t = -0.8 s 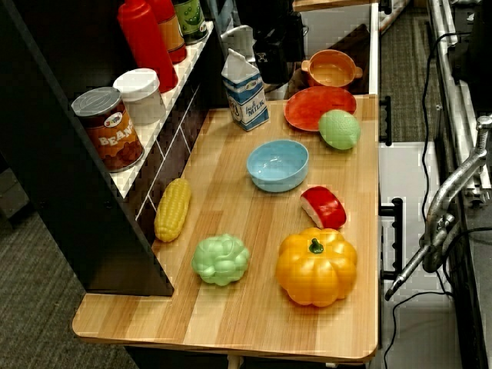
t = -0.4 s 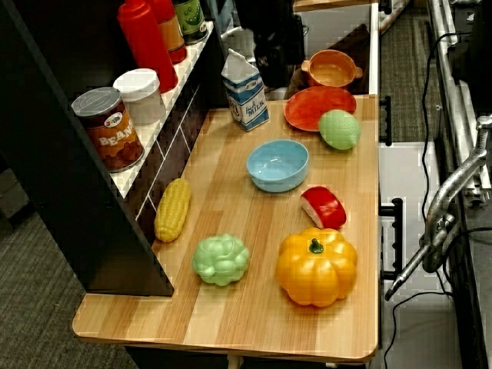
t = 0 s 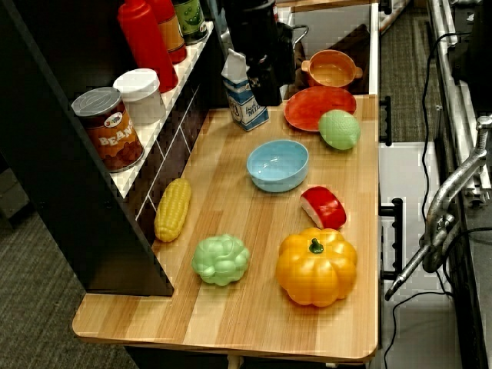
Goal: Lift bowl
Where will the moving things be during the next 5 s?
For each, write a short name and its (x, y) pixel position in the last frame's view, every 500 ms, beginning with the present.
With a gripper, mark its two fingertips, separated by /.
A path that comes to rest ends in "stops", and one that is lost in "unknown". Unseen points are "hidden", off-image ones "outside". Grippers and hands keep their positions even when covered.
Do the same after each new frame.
light blue bowl: (278, 165) (278, 165) (278, 165) (278, 165) (278, 165) (276, 163) (266, 151) (256, 140) (247, 128) (245, 100) (243, 72)
black robot gripper: (270, 105)/(288, 83) (272, 132)/(289, 111) (274, 144)/(292, 123) (276, 152)/(294, 130) (278, 157)/(294, 135) (277, 157)/(292, 137) (270, 143)/(283, 127) (263, 129)/(273, 117) (257, 115)/(263, 107) (256, 85)/(262, 77) (255, 56)/(261, 48)

